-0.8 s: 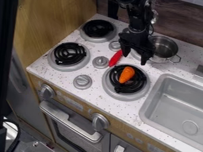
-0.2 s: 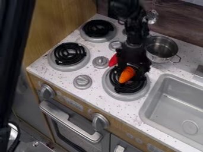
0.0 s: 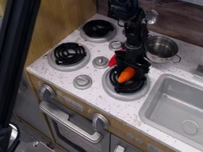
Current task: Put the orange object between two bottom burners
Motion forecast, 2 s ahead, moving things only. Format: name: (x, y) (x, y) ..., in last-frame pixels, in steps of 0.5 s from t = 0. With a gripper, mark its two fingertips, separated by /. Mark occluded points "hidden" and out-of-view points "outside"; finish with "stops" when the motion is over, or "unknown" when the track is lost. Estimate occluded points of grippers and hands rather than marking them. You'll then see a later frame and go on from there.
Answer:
orange toy carrot: (127, 75) (124, 74) (109, 48) (92, 50) (75, 52)
black robot gripper: (121, 72)/(138, 80) (119, 72)/(134, 79) (104, 46)/(118, 51) (87, 49)/(101, 52) (69, 51)/(84, 53)

